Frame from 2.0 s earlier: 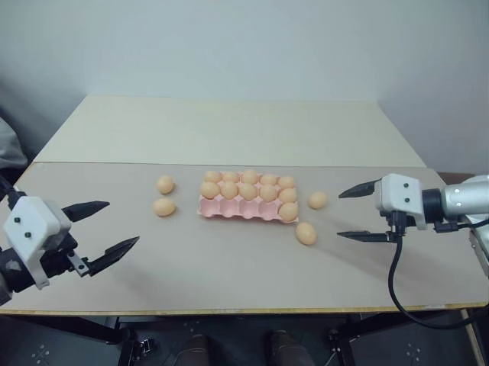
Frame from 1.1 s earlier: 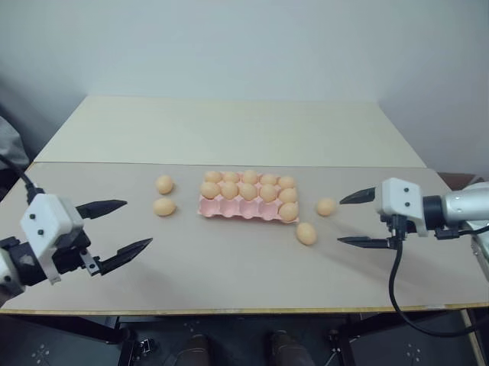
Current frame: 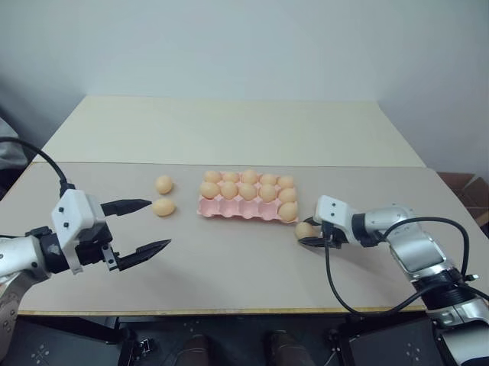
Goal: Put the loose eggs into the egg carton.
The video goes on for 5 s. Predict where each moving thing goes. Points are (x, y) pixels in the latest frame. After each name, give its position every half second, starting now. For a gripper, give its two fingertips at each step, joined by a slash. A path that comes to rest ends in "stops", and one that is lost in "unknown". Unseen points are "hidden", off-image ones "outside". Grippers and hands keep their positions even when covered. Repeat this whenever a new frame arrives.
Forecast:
brown egg: (305, 233) (307, 204) (271, 204) (269, 209) (270, 210) (268, 210) (266, 209) (267, 210) (266, 209) stops
brown egg: hidden (323, 205) hidden hidden (328, 207) (325, 206) (323, 205) (325, 206) (325, 204) (286, 179) (250, 202)
left gripper: (152, 202)/(172, 239) (151, 202)/(170, 239) (150, 204)/(169, 241) (148, 207)/(168, 242) (146, 206)/(166, 242) (143, 204)/(164, 240) (143, 203)/(164, 238) (144, 204)/(164, 239) (143, 205)/(164, 240) (141, 208)/(162, 243) (139, 210)/(161, 244)
right gripper: (302, 222)/(298, 241) (305, 192)/(299, 214) (268, 191)/(264, 216) (286, 192)/(281, 223) (336, 193)/(328, 226) (378, 199)/(367, 232) (355, 186)/(343, 216) (323, 188)/(313, 212) (322, 196)/(316, 212) (283, 169)/(277, 189) (250, 185)/(244, 211)

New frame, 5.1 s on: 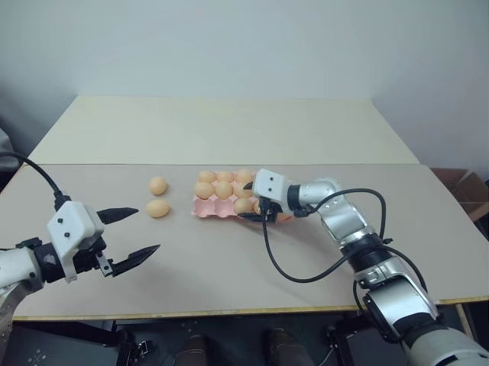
brown egg: (263, 209) (265, 209) (266, 209) (270, 210) (270, 210) (272, 210) (270, 210) (273, 210) (271, 210) stops
brown egg: (157, 208) (159, 207) (161, 207) (167, 206) (167, 206) (169, 206) (178, 201) (220, 187) (230, 200) (228, 205) (228, 205)
brown egg: (157, 186) (159, 185) (162, 185) (168, 183) (167, 183) (168, 182) (167, 182) (170, 182) (168, 182) hidden (165, 184)
left gripper: (139, 210)/(160, 245) (131, 211)/(154, 244) (100, 215)/(129, 243) (113, 193)/(144, 213) (151, 193)/(176, 207) (169, 194)/(189, 206) (183, 191)/(197, 201) (230, 175)/(241, 189) (234, 180)/(247, 199) (191, 172)/(212, 195) (108, 197)/(139, 217)
right gripper: (243, 188)/(237, 215) (263, 178)/(257, 210) (325, 196)/(325, 234) (326, 201)/(324, 237) (329, 202)/(323, 237) (333, 194)/(324, 228) (335, 193)/(324, 226) (336, 194)/(324, 227) (343, 194)/(328, 226) (342, 191)/(328, 223) (338, 191)/(325, 223)

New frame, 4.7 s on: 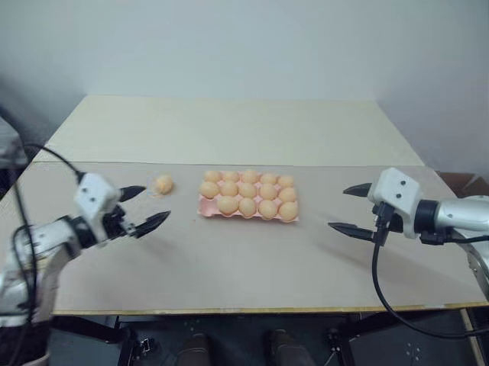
brown egg: (164, 185) (165, 184) (168, 183) (170, 183) (171, 182) (177, 185) (189, 193) (194, 196) (195, 194) (198, 193) (200, 193)
left gripper: (147, 188)/(171, 210) (82, 203)/(117, 222) (89, 185)/(124, 199) (135, 167)/(164, 177) (160, 172)/(186, 182) (175, 178)/(193, 187) (195, 179)/(206, 193) (207, 181)/(216, 196) (195, 175)/(208, 192) (171, 173)/(190, 192) (182, 186)/(197, 206)
right gripper: (342, 191)/(328, 223) (335, 191)/(323, 223) (332, 190)/(321, 223) (340, 192)/(328, 225) (347, 193)/(333, 226) (350, 192)/(334, 224) (350, 191)/(334, 223) (351, 192)/(334, 224) (351, 193)/(334, 225) stops

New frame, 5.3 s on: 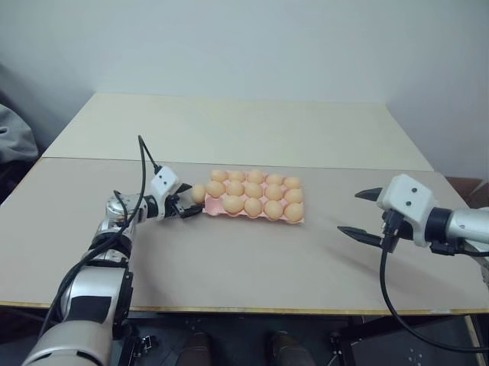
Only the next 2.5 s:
brown egg: (199, 193) (198, 193) (189, 191) (190, 192) (208, 198) (209, 207)
left gripper: (193, 186)/(205, 207) (194, 183)/(206, 201) (185, 183)/(199, 197) (188, 183)/(200, 199) (202, 181)/(212, 203) (193, 174)/(201, 202)

